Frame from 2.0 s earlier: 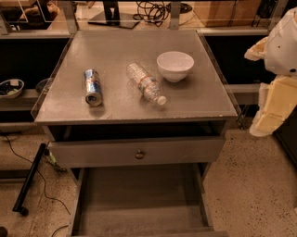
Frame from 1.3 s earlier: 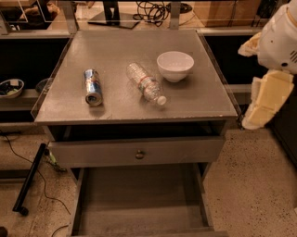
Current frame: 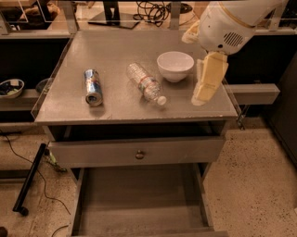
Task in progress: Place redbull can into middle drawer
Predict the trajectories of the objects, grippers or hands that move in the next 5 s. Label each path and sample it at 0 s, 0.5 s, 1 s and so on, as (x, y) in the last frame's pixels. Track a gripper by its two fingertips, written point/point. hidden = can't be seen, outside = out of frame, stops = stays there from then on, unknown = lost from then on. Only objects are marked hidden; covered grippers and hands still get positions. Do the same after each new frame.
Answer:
white gripper with yellow fingers: (197, 103)/(184, 40) (180, 91)/(166, 32) (163, 80)/(148, 23) (149, 73)/(134, 19) (140, 73)/(127, 23) (132, 74)/(121, 25) (129, 74)/(117, 26) (124, 74)/(113, 27) (119, 74)/(108, 29) (105, 76)/(97, 32) (99, 79)/(91, 35)

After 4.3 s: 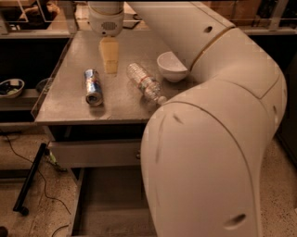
white gripper with yellow fingers: (111, 75)/(102, 31) (99, 78)/(91, 34) (98, 81)/(91, 37) (98, 85)/(91, 43) (98, 92)/(91, 50) (95, 96)/(90, 54) (93, 101)/(89, 60) (93, 101)/(89, 66) (92, 99)/(90, 77) (92, 100)/(91, 80) (92, 100)/(91, 80)

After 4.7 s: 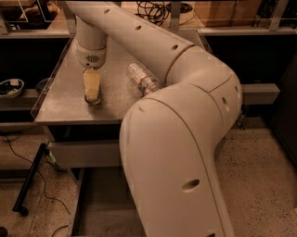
blue and silver Red Bull can: (92, 87) (92, 87) (96, 82) (103, 75) (116, 75) (132, 78) (136, 78) (131, 74) (127, 74) (128, 80) (130, 88)
white gripper with yellow fingers: (92, 100)/(91, 80) (92, 100)/(91, 80) (97, 96)/(95, 76) (103, 90)/(102, 69) (115, 91)/(115, 69) (130, 95)/(130, 71) (134, 96)/(134, 70) (129, 91)/(128, 66) (127, 94)/(124, 65) (129, 102)/(125, 70) (130, 112)/(127, 77)

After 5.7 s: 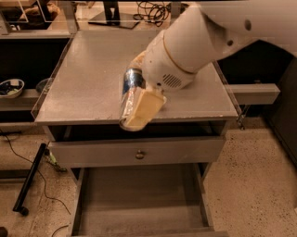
blue and silver Red Bull can: (133, 100) (136, 111) (135, 123) (133, 134) (130, 146) (132, 151) (133, 155) (135, 161) (139, 169) (143, 173) (144, 175)
white gripper with yellow fingers: (131, 126)/(129, 87) (134, 139)/(133, 98) (133, 150)/(133, 110) (131, 162)/(131, 122) (129, 174)/(129, 133) (130, 179)/(131, 139) (131, 182)/(132, 143) (132, 187)/(134, 149) (135, 194)/(138, 158) (139, 197)/(142, 163) (140, 199)/(143, 165)

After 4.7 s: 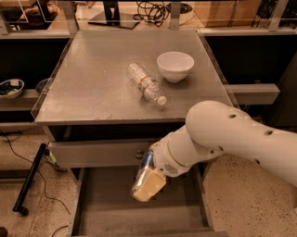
blue and silver Red Bull can: (145, 175) (145, 177) (145, 183) (145, 188) (145, 191) (145, 193) (148, 195) (148, 197) (149, 200) (149, 202) (148, 205)
white gripper with yellow fingers: (140, 199)/(143, 164) (140, 201)/(143, 167) (140, 206)/(144, 174) (139, 209)/(143, 179) (139, 212)/(143, 183) (138, 212)/(143, 185) (140, 212)/(145, 187) (140, 214)/(146, 189) (142, 217)/(147, 193) (141, 218)/(147, 195) (141, 220)/(146, 198)

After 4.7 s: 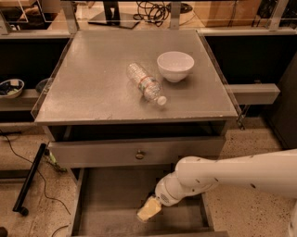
blue and silver Red Bull can: (149, 202) (148, 206) (147, 207) (144, 205) (143, 203) (142, 201) (141, 202) stops
white gripper with yellow fingers: (141, 218)/(147, 195) (140, 221)/(146, 199) (139, 221)/(144, 201) (136, 218)/(142, 198) (134, 216)/(140, 196) (133, 214)/(140, 195) (133, 214)/(139, 196) stops

